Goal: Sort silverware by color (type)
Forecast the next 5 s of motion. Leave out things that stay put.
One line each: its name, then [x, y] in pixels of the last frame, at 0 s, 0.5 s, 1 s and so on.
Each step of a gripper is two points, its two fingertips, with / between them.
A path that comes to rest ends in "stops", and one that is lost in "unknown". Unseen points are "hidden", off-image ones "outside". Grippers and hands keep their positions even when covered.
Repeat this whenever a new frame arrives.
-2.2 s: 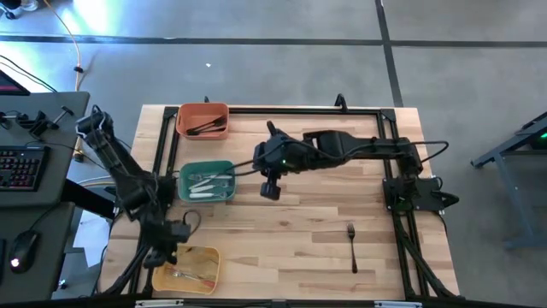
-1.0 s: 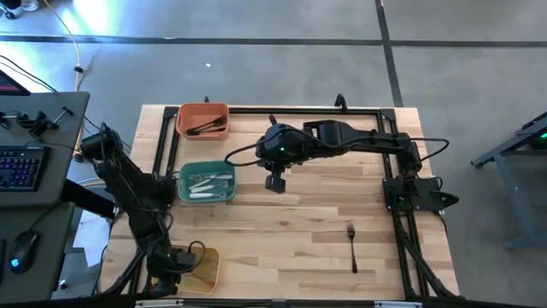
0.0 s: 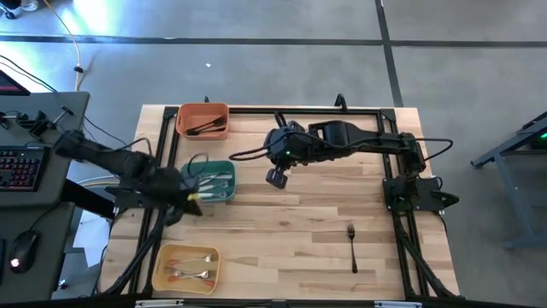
black fork: [352, 247] [352, 247] [352, 247] [352, 247] [352, 247] [352, 247] [352, 247] [352, 246] [344, 240] [320, 221] [287, 184]
robot's left gripper: [201, 216]/[201, 216] [218, 194]/[218, 194] [225, 177]/[225, 177] [231, 168]/[231, 168] [236, 164]/[236, 164] [237, 161]/[237, 161] [238, 157]/[238, 157] [238, 149]/[238, 149] [237, 141]/[237, 141] [238, 137]/[238, 137] [240, 147]/[240, 147]
robot's right gripper: [269, 157]/[269, 157] [274, 159]/[274, 159] [280, 161]/[280, 161] [290, 178]/[290, 178] [336, 226]/[336, 226] [349, 245]/[353, 244] [349, 237]/[359, 237] [349, 237]/[355, 237] [350, 237]/[350, 237] [315, 218]/[315, 218] [285, 186]/[285, 186]

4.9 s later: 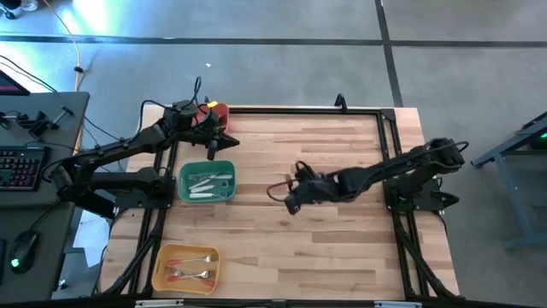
black fork: [291, 189] [267, 161] [261, 150] [261, 147] [261, 142] [252, 122] [224, 105] [208, 103] [202, 110] [202, 119] [202, 126]
robot's left gripper: [239, 143]/[239, 143] [245, 159]/[244, 162] [257, 158]/[254, 165] [266, 154]/[264, 161] [267, 149]/[266, 153] [264, 135]/[264, 135] [231, 116]/[231, 116] [220, 115]/[220, 115] [213, 120]/[213, 120] [208, 130]/[208, 130] [208, 132]/[209, 132]
robot's right gripper: [290, 192]/[290, 192] [265, 162]/[265, 162] [261, 148]/[261, 148] [261, 147]/[261, 147] [260, 142]/[260, 142] [259, 141]/[259, 141] [265, 144]/[265, 144] [264, 144]/[264, 144] [262, 133]/[262, 133] [263, 126]/[263, 126] [265, 124]/[265, 124]

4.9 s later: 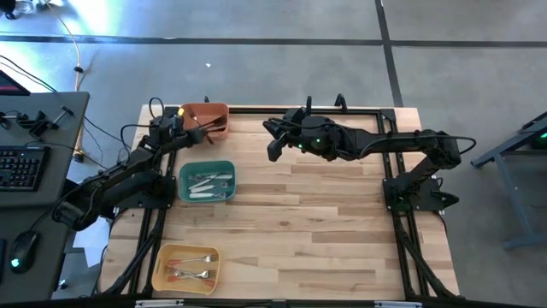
black fork: [202, 126] [206, 120] [205, 120] [203, 124] [203, 125] [204, 124] [208, 119] [211, 116] [209, 124] stops
robot's left gripper: [208, 132]/[208, 132] [214, 128]/[214, 128] [213, 126]/[213, 126] [205, 129]/[205, 129] [202, 130]/[202, 130] [204, 128]/[205, 125] [209, 119]/[210, 118] [211, 124]/[211, 123] [210, 131]/[212, 128] stops
robot's right gripper: [264, 124]/[264, 124] [268, 129]/[268, 129] [285, 128]/[285, 128] [286, 127]/[286, 127] [285, 129]/[285, 129] stops

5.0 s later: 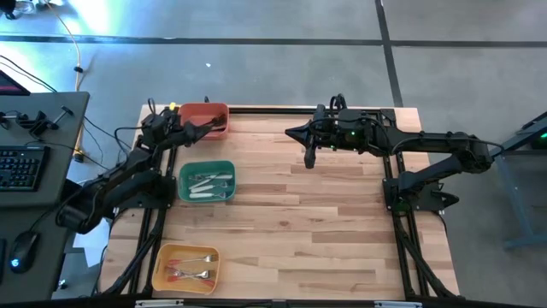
robot's left gripper: [211, 130]/[212, 128] [215, 135]/[216, 135] [223, 141]/[224, 142] [228, 151]/[228, 152] [230, 157]/[230, 157] [230, 163]/[230, 163] [228, 164]/[228, 164] [224, 161]/[224, 161] [222, 159]/[222, 159] [221, 161]/[221, 161] [215, 163]/[215, 163]
robot's right gripper: [285, 133]/[285, 133] [286, 134]/[286, 134] [286, 134]/[286, 134] [287, 139]/[287, 139] [289, 148]/[289, 148] [296, 154]/[296, 154] [317, 162]/[317, 162] [334, 167]/[334, 167] [346, 168]/[346, 168] [346, 160]/[346, 160] [343, 165]/[343, 165]

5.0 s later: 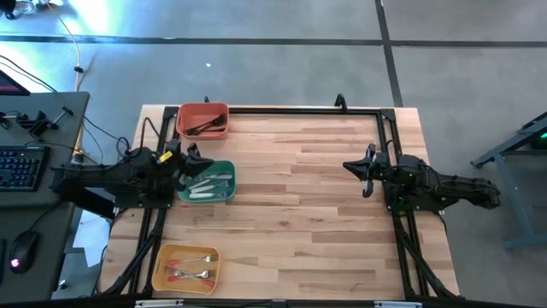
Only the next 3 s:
robot's left gripper: [215, 163]/[215, 163] [205, 150]/[205, 150] [205, 143]/[205, 143] [207, 147]/[207, 147] stops

